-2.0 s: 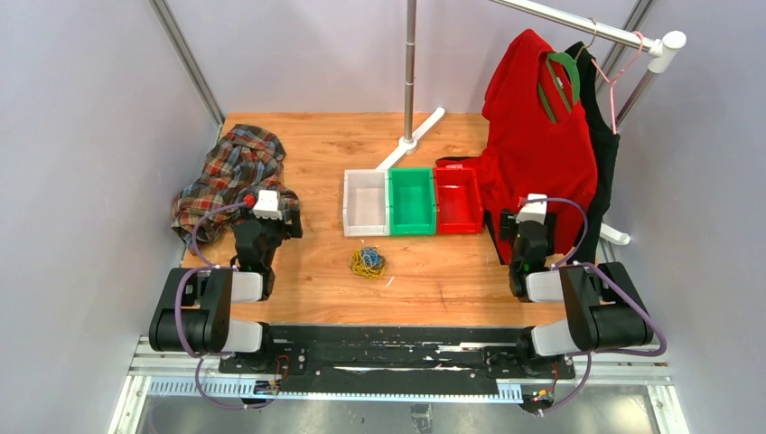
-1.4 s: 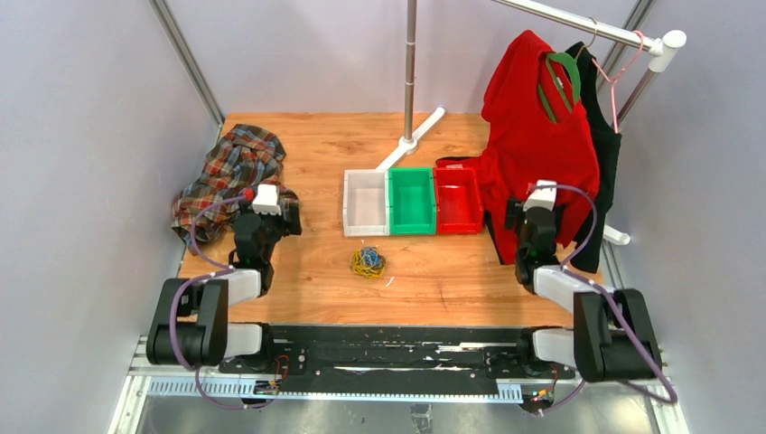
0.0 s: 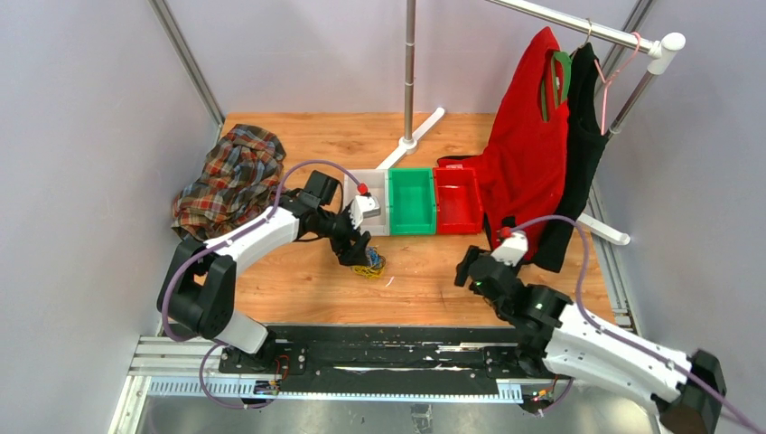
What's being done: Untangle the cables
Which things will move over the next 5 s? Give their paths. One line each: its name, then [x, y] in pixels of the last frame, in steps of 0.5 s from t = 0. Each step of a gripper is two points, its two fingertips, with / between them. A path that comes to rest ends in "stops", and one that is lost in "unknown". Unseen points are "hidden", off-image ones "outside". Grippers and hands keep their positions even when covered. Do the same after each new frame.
yellow cable bundle: [367, 265] [367, 265] [367, 265] [367, 265] [367, 265] [367, 265] [367, 266] [370, 271] [374, 273] [381, 272] [363, 273]
blue cable: [371, 258] [372, 259] [370, 255] [369, 254] [371, 258] [371, 257] [365, 252] [361, 251] [360, 250] [359, 243] [352, 202]
robot's left gripper: [361, 242]/[368, 263] [368, 254]/[369, 258] [366, 243]/[366, 243] [362, 237]/[366, 248] [371, 241]/[374, 255] [370, 251]/[370, 251] [369, 242]/[369, 242] [364, 234]/[364, 234] [362, 235]/[362, 235] [360, 217]/[360, 217] [343, 172]/[343, 172]
robot's right gripper: [460, 265]/[488, 271] [402, 264]/[427, 259] [381, 261]/[407, 251] [377, 258]/[403, 246] [391, 261]/[414, 250] [393, 263]/[408, 255] [385, 261]/[409, 251] [365, 246]/[389, 236] [356, 237]/[377, 229] [352, 241]/[370, 234] [361, 256]/[376, 251]

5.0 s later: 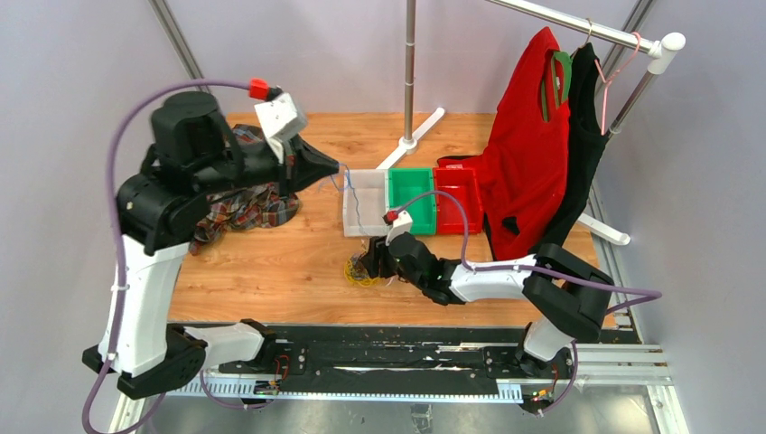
blue cable: [353, 204] [329, 133] [324, 167] [359, 191] [405, 169] [413, 179] [415, 185] [414, 193] stops
robot's left gripper: [339, 167]/[339, 167] [286, 91]/[286, 91] [314, 118]/[314, 118] [371, 159]/[371, 159] [406, 147]/[406, 147] [420, 155]/[420, 155] [417, 169]/[417, 169] [414, 179]/[421, 188] [391, 172]/[407, 198] [366, 240]/[375, 260] [379, 251]/[385, 267]
robot's right gripper: [362, 258]/[377, 253] [369, 274]/[384, 269] [370, 259]/[395, 251] [419, 209]/[446, 209] [436, 206]/[461, 209] [443, 209]/[466, 212] [448, 211]/[469, 214] [451, 209]/[473, 213] [452, 212]/[473, 216] [447, 217]/[465, 219] [442, 221]/[459, 222]

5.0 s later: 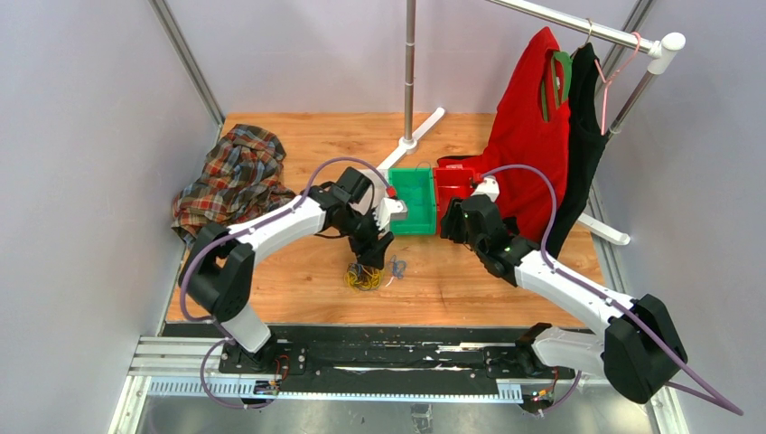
yellow cable bundle: [364, 275] [364, 275] [362, 277] [369, 268] [350, 269] [350, 262] [353, 274] stops
blue cable: [396, 269] [396, 269] [391, 273] [381, 234] [371, 215] [361, 210] [349, 171] [362, 164] [408, 161] [431, 170] [410, 195]
robot's left gripper: [378, 251]/[384, 267] [387, 258]/[391, 272] [384, 269]/[384, 269] [371, 232]/[371, 232] [359, 216]/[359, 216] [352, 205]/[352, 205] [339, 165]/[339, 165] [361, 172]/[361, 172] [406, 164]/[406, 164] [428, 172]/[428, 172] [416, 181]/[416, 181]
robot's right gripper: [442, 221]/[459, 222] [446, 222]/[461, 224] [450, 221]/[458, 222] [409, 229]/[430, 224] [350, 251]/[367, 234] [336, 242]/[346, 234] [352, 266]/[361, 260] [374, 238]/[396, 230] [440, 214]/[463, 216] [460, 213]/[483, 216] [460, 214]/[482, 217]

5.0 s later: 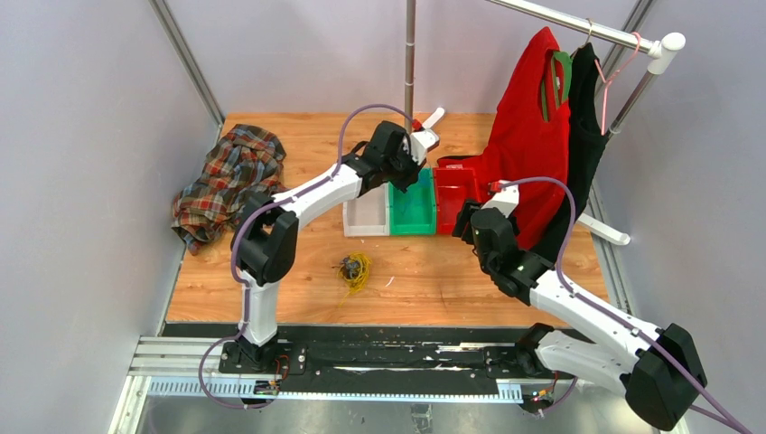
yellow cable bundle: [354, 272] [354, 272] [354, 272] [354, 272] [354, 271] [353, 268] [354, 267] [370, 274] [386, 282] [349, 273] [342, 271]
dark brown cable: [349, 267] [349, 267] [349, 267] [349, 266] [349, 264] [349, 259] [351, 256] [361, 259] [371, 261] [350, 259] [345, 260]
robot's left gripper: [417, 180]/[417, 180] [396, 172]/[415, 192] [347, 228]/[354, 254] [349, 252]/[352, 265] [349, 247]/[349, 247] [351, 244]/[351, 244] [353, 242]/[353, 243] [354, 237]/[354, 237] stops
robot's right gripper: [460, 213]/[483, 217] [457, 216]/[479, 219] [440, 223]/[460, 224] [429, 229]/[445, 228] [413, 231]/[430, 229] [365, 237]/[384, 227] [352, 247]/[366, 237] [354, 250]/[364, 244] [375, 264]/[388, 258] [363, 249]/[379, 238] [354, 239]/[368, 228]

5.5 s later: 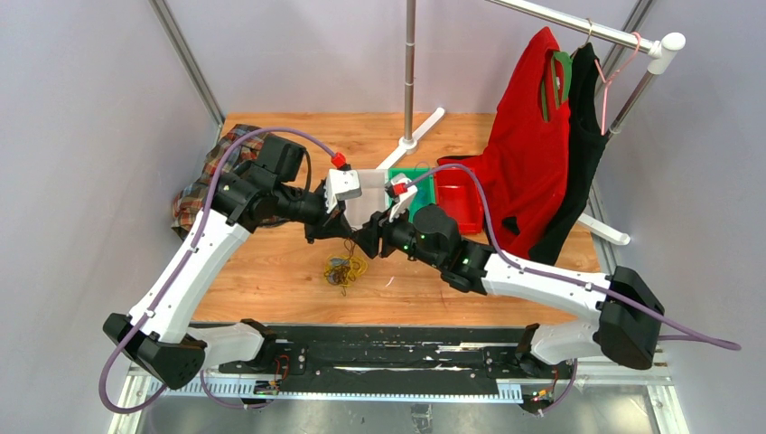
yellow cable bundle: [343, 271] [353, 273] [356, 273] [357, 273] [359, 271] [359, 271] [358, 271] [352, 269] [349, 264] [363, 273] [365, 278]
dark brown cable: [346, 260] [353, 263] [355, 264] [356, 263] [356, 259] [355, 256] [353, 253] [352, 247] [352, 237] [352, 226] [339, 218]
robot's left gripper: [351, 234]/[351, 234] [352, 235]/[352, 235] [351, 235]/[351, 235] [348, 233]/[349, 234] [346, 231]/[346, 232] [342, 227]/[342, 227] [339, 223]/[339, 223] [342, 216]/[342, 216] [343, 208]/[343, 208] [336, 190]/[336, 190] [314, 154]/[314, 154]
robot's right gripper: [350, 235]/[362, 226] [344, 234]/[353, 228] [345, 232]/[349, 230] [352, 232]/[352, 232] [357, 233]/[357, 232] [361, 233]/[362, 233] [363, 238]/[375, 231] [350, 244]/[364, 235] [345, 243]/[358, 236] [349, 251]/[360, 246] [357, 258]/[367, 253]

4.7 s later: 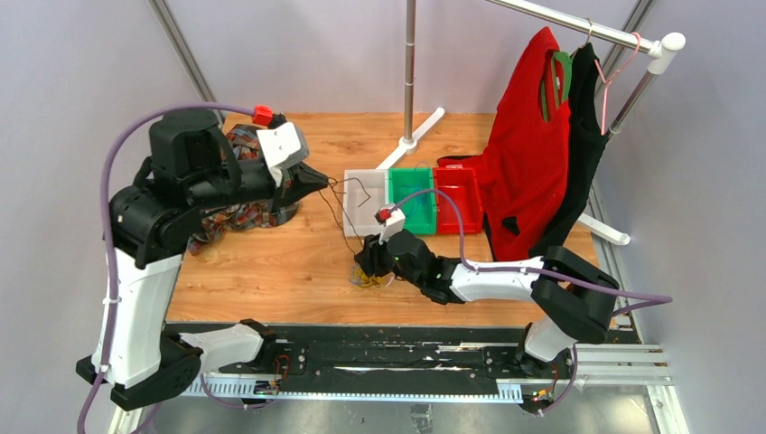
yellow cable bundle: [370, 277] [362, 278] [366, 282] [357, 278] [279, 257] [233, 259] [286, 266] [318, 284] [320, 279] [337, 281] [374, 282]
dark brown cable: [352, 222] [332, 216] [319, 202] [291, 174] [213, 169] [231, 186] [243, 177] [266, 183] [270, 189] [258, 196] [272, 190]
robot's left gripper: [328, 181]/[328, 181] [304, 127]/[304, 127] [265, 86]/[265, 86] [186, 2]/[186, 2] outside [192, 16]/[192, 16] [156, 7]/[156, 7] outside outside outside outside
robot's right gripper: [355, 257]/[366, 252] [360, 262]/[371, 257] [369, 275]/[381, 269] [379, 275]/[387, 271] [387, 274]/[398, 268] [342, 256]/[359, 242] [311, 266]/[325, 248] [292, 249]/[304, 234] [319, 261]/[323, 256] [368, 268]/[369, 267] [409, 254]/[409, 254]

